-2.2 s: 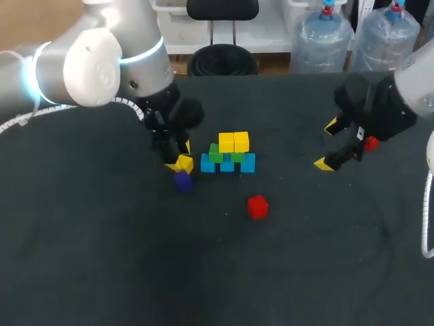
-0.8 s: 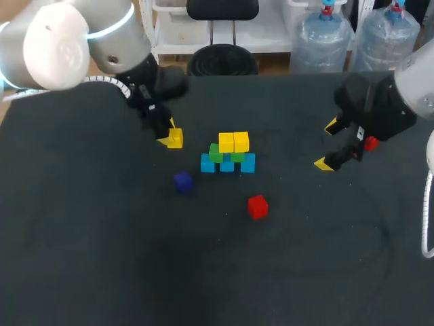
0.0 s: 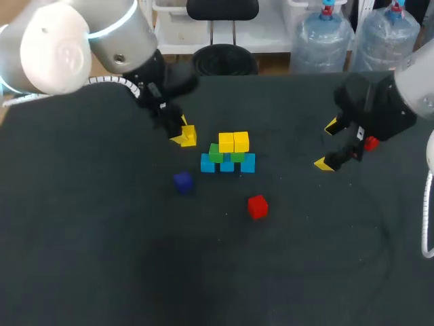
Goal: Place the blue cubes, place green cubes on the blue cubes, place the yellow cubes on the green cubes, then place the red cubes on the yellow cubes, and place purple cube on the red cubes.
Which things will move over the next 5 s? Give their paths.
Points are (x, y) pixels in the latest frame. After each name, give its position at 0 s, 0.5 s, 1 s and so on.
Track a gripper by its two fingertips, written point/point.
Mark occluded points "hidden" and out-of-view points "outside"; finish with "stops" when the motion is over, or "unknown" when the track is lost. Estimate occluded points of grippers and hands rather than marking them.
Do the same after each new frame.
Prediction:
yellow cube: (188, 136) (195, 140) (202, 140) (205, 140) (208, 140) (208, 141) stops
robot's left gripper: (183, 129)/(183, 139) (192, 133)/(191, 143) (198, 133)/(197, 143) (202, 132)/(201, 142) (204, 133)/(203, 143) (205, 134)/(205, 144) stops

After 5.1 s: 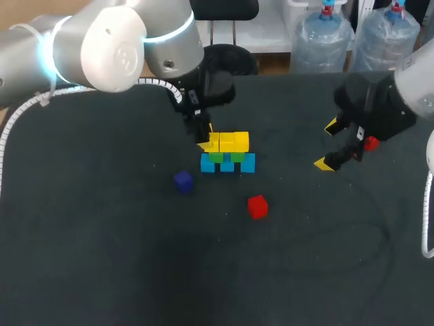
robot's left gripper: (209, 135)/(208, 145) (208, 136)/(208, 145) (208, 136)/(208, 146) (209, 133)/(207, 149) (210, 122)/(208, 148) (208, 111)/(204, 138) (191, 125)/(190, 132) (189, 141)/(189, 141) (192, 143)/(192, 143) (193, 144)/(193, 145) (197, 145)/(197, 145)

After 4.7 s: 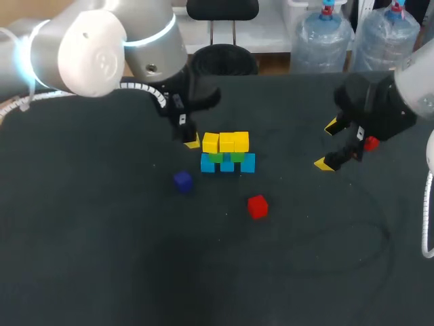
robot's left gripper: (195, 145)/(195, 145) (197, 145)/(197, 145) (199, 145)/(199, 145) (199, 145)/(199, 145) (196, 143)/(196, 143) (181, 140)/(181, 140) (157, 131)/(161, 152) (128, 132)/(140, 165) (116, 136)/(133, 169) stops
robot's right gripper: (320, 165)/(330, 133) (320, 165)/(330, 133) (320, 165)/(330, 133) (320, 165)/(330, 133) (320, 165)/(330, 133) (320, 165)/(330, 133) (320, 165)/(330, 133) (320, 165)/(330, 133) (320, 165)/(330, 133) (320, 164)/(330, 132) (345, 144)/(366, 118)

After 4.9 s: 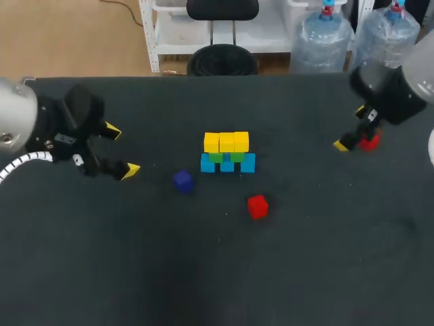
red cube: (369, 141) (369, 141) (369, 141) (369, 141) (369, 141) (369, 141) (369, 141) (369, 140) (369, 140) (369, 137) (364, 128)
robot's right gripper: (340, 146)/(358, 119) (355, 149)/(379, 124) (356, 149)/(376, 120) (364, 151)/(383, 124) (372, 147)/(394, 121) (378, 145)/(398, 121) (371, 147)/(390, 125) (371, 146)/(385, 128) (371, 145)/(380, 134) (370, 145)/(375, 137) (367, 132)/(371, 123)

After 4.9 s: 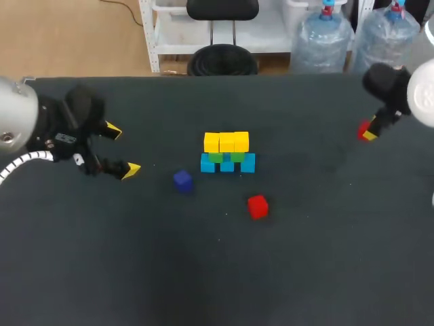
red cube: (368, 131) (350, 115) (336, 113) (336, 113) (322, 114) (294, 113) (264, 118) (247, 127) (230, 129) (223, 132) (222, 133)
robot's right gripper: (368, 137)/(373, 129) (352, 120)/(354, 111) (339, 118)/(339, 107) (341, 117)/(340, 107) (329, 118)/(327, 108) (297, 117)/(295, 107) (269, 123)/(267, 112) (250, 132)/(249, 121) (233, 134)/(231, 123) (227, 137)/(226, 128) (228, 138)/(226, 128)

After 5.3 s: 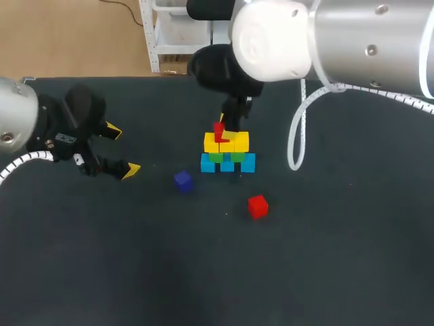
robot's right gripper: (226, 137)/(225, 128) (224, 136)/(223, 126) (223, 135)/(222, 126) (224, 136)/(222, 127) (223, 136)/(222, 127) (223, 138)/(221, 125) (224, 141)/(220, 114) (239, 130)/(232, 103) (262, 152)/(242, 124) (269, 184)/(248, 154) (275, 186)/(254, 156)

